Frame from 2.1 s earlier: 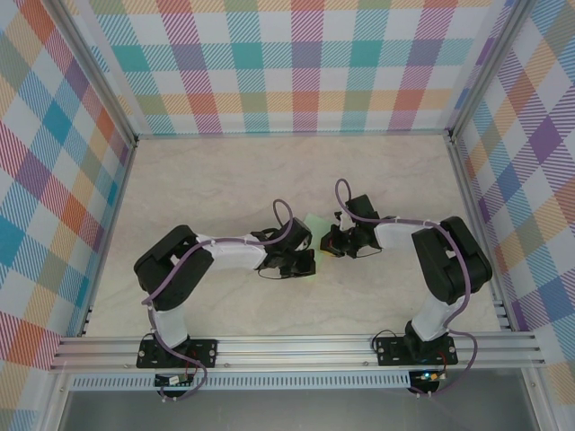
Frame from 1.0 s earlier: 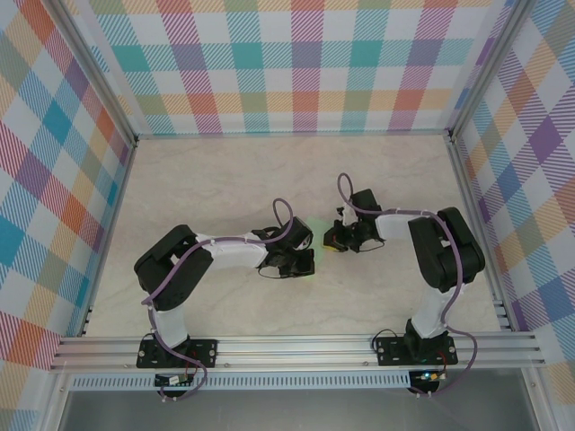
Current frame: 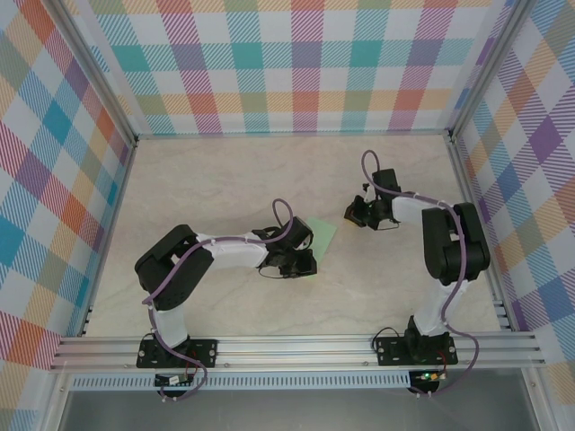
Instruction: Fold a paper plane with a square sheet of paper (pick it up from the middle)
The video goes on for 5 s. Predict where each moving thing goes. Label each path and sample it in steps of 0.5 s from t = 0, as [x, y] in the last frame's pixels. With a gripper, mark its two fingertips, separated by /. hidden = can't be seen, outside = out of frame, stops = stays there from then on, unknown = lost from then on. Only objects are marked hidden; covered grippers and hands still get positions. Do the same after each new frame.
light green folded paper: [309, 247] [308, 249] [308, 249] [304, 251] [300, 253] [297, 254] stops
robot's left gripper: [310, 273]/[314, 273] [288, 253]/[302, 249] [265, 269]/[284, 261] [271, 275]/[289, 264] [274, 277]/[292, 266] [278, 276]/[292, 268] [284, 270]/[295, 263] [294, 260]/[304, 254] stops
robot's right gripper: [345, 218]/[345, 218] [326, 234]/[337, 238] [313, 231]/[324, 234] [297, 234]/[307, 235] [297, 234]/[306, 235] [297, 234]/[306, 235] [297, 234]/[306, 235] [295, 234]/[305, 235] [303, 229]/[314, 233] [315, 254]/[327, 258] [310, 254]/[317, 257]

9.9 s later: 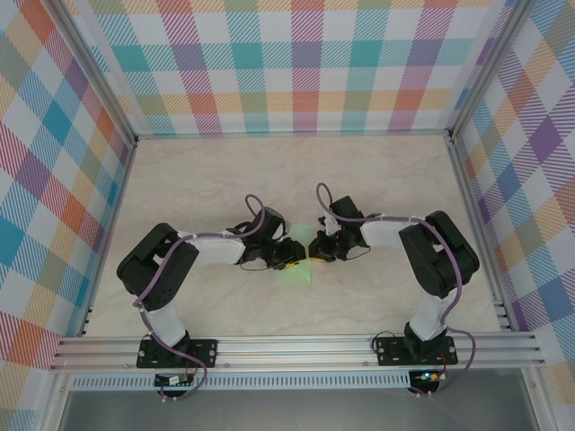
robot's left gripper: [299, 262]/[305, 259] [297, 263]/[303, 260] [295, 264]/[302, 261] [295, 264]/[302, 261] [295, 264]/[301, 261] [295, 263]/[301, 261] [292, 260]/[298, 258] [283, 257]/[290, 254] [282, 247]/[288, 244] [288, 256]/[293, 254] [275, 253]/[282, 250]

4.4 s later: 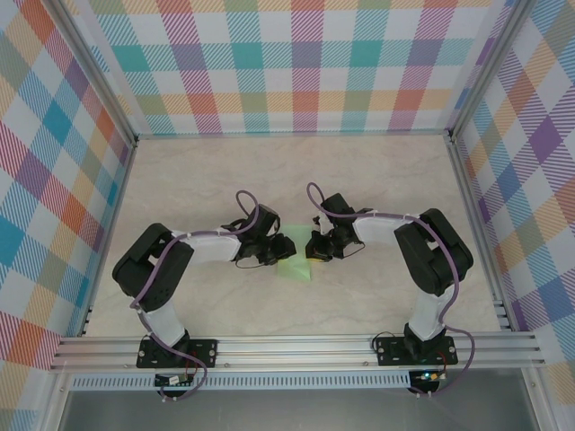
robot's right gripper: [307, 258]/[308, 259] [306, 258]/[307, 258] [306, 258]/[307, 259] [305, 258]/[307, 258] [305, 257]/[307, 258] [300, 266]/[303, 266] [300, 277]/[302, 278] [301, 278]/[303, 278] [302, 280]/[304, 281] [305, 284]/[307, 285] [298, 269]/[300, 269]

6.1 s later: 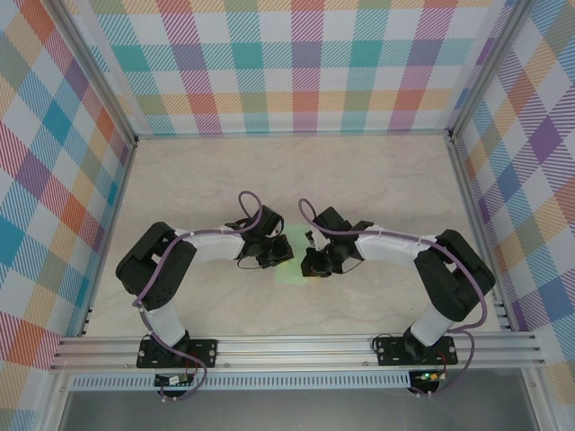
robot's left gripper: [288, 259]/[290, 258] [288, 259]/[290, 258] [288, 259]/[290, 258] [291, 261]/[293, 260] [299, 270]/[301, 270] [299, 271]/[300, 271] [296, 269]/[297, 268] [289, 261]/[290, 260] [277, 249]/[278, 249] [263, 232]/[270, 229] [259, 253]/[271, 245]
robot's right gripper: [303, 276]/[305, 276] [298, 274]/[300, 274] [305, 282]/[307, 282] [306, 282]/[307, 283] [306, 282]/[307, 283] [307, 283]/[308, 283] [308, 284]/[309, 284] [308, 284]/[309, 284] [308, 285]/[309, 285] [301, 270]/[313, 271] [301, 244]/[315, 244]

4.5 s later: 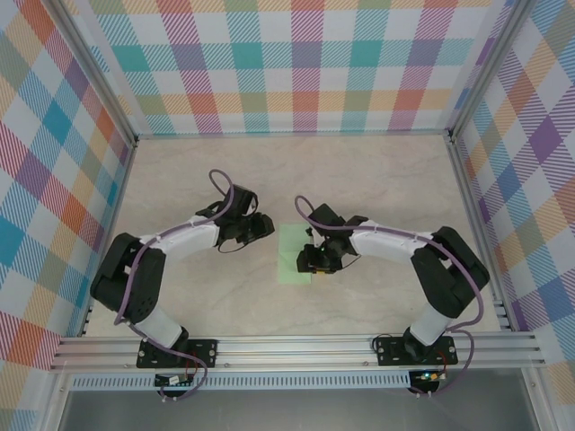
light green folded paper: [295, 254] [295, 254] [295, 254] [296, 253] [296, 254] [296, 252] [275, 225] [242, 207] [252, 221] [268, 237] [279, 244]
robot's left gripper: [263, 232]/[270, 229] [259, 253]/[271, 245] [268, 254]/[279, 245] [275, 257]/[286, 248] [284, 257]/[291, 252] [291, 253]/[294, 251] [280, 240]/[281, 240] [246, 207]/[248, 207] [262, 228]/[263, 228] [282, 244]/[287, 247] [296, 240]/[313, 246]
robot's right gripper: [301, 271]/[313, 272] [301, 244]/[316, 244] [300, 252]/[309, 252] [306, 252]/[308, 252] [307, 251]/[309, 252] [306, 251]/[313, 252] [322, 232]/[348, 237] [343, 229]/[373, 239] [359, 237]/[390, 249] [360, 234]/[390, 247] [356, 224]/[386, 236]

